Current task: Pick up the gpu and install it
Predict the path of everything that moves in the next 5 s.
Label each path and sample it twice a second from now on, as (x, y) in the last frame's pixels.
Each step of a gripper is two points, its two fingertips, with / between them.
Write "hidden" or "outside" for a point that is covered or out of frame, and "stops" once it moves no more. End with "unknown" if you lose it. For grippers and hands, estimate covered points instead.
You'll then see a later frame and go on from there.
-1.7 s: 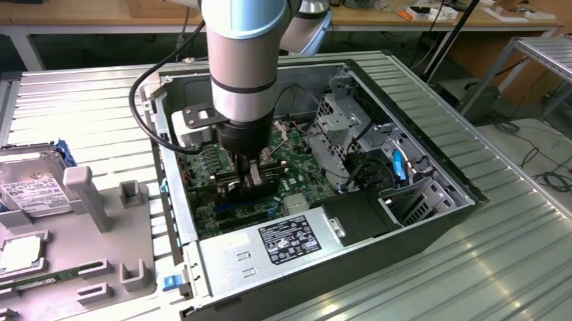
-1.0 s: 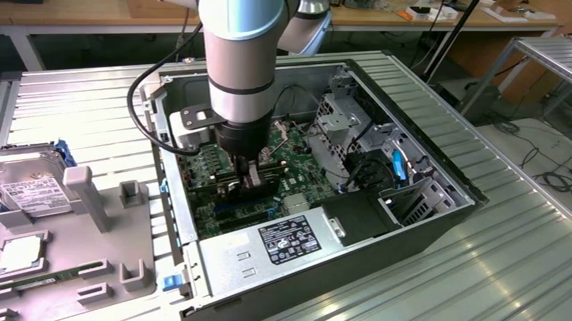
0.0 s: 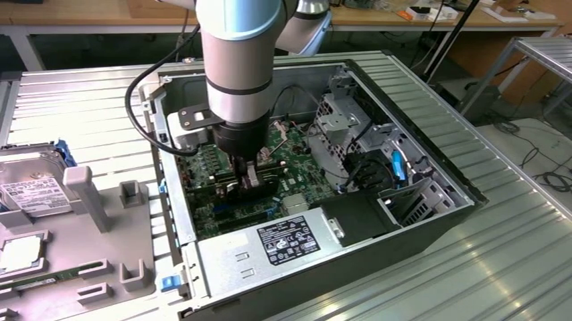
gripper: (241, 186)/(243, 194) (240, 186)/(243, 194) (240, 184)/(244, 195) (240, 174)/(246, 188) (243, 168)/(244, 172) (244, 167)/(244, 167) (244, 167)/(244, 167) (244, 167)/(244, 168) (237, 174)/(237, 174) (239, 180)/(239, 180) (239, 180)/(239, 180)

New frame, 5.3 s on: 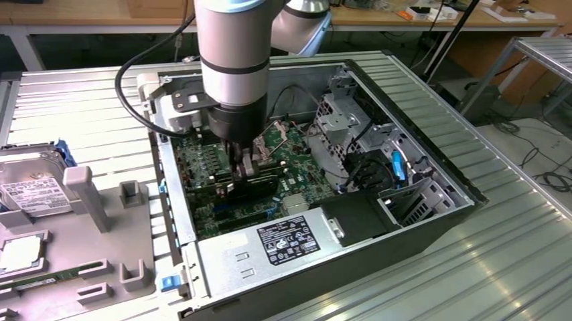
gripper: (239, 181)/(239, 181) (238, 181)/(238, 181) (237, 181)/(237, 181) (236, 177)/(236, 177) (229, 173)/(230, 173) (218, 171)/(219, 171) (210, 169)/(210, 169) (194, 171)/(194, 172) (186, 173)/(186, 173) (187, 177)/(187, 178) (187, 179)/(187, 179)

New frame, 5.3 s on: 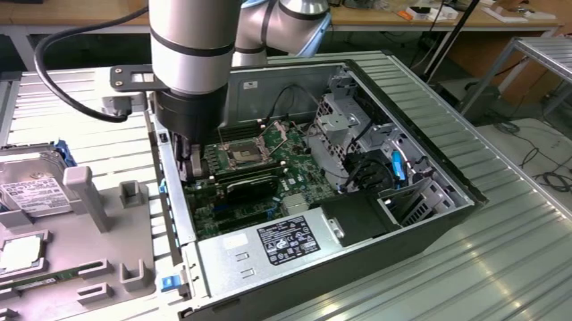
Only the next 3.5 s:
gripper: (188, 180)/(188, 181) (193, 181)/(193, 182) (213, 178)/(213, 179) (234, 175)/(234, 175) (243, 176)/(243, 176) (246, 181)/(246, 181) (246, 183)/(246, 183) (250, 169)/(250, 169)

